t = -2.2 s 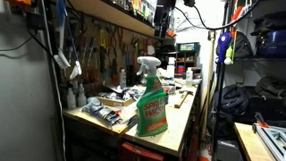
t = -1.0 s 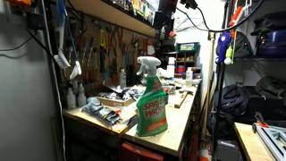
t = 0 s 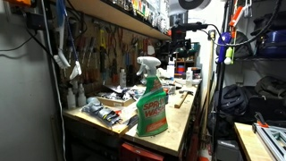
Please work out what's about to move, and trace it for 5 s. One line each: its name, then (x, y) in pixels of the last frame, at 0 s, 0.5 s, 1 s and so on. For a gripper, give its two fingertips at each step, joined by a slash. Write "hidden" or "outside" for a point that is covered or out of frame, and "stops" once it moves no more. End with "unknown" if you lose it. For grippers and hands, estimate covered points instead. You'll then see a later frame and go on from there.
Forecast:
gripper: (185, 58)/(172, 61) (186, 61)/(173, 64) (193, 74)/(180, 77) (194, 76)/(180, 79) (196, 83)/(183, 83) (197, 83)/(183, 82) (195, 83)/(182, 82) (200, 88)/(186, 87) (201, 92)/(187, 91) (194, 92)/(181, 89) (188, 93)/(180, 91)

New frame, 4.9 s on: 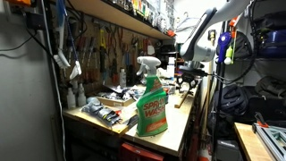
wooden-handled hammer: (183, 98) (183, 98) (184, 98) (186, 98) (185, 92) (183, 87) (183, 81) (182, 75) (182, 74) (179, 75) (172, 76)
gripper: (188, 93)/(180, 91) (190, 95)/(182, 94) (190, 96)/(182, 95) (188, 96)/(183, 96) (188, 93)/(184, 93) (187, 88)/(183, 88) (185, 80)/(181, 80) (179, 71)/(175, 71) (176, 73)/(172, 73) (171, 73)/(168, 73) (164, 74)/(161, 74)

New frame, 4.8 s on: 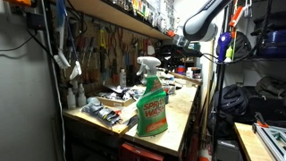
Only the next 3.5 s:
wooden-handled hammer: (177, 75) (165, 78) (163, 78) (157, 80) (155, 84) (153, 88) (151, 90) (151, 91)
gripper: (169, 74)/(166, 74) (154, 75)/(152, 76) (154, 76)/(151, 77) (149, 78)/(147, 79) (148, 80)/(145, 81) (145, 84)/(143, 85) (146, 85)/(143, 87) (146, 78)/(140, 81)

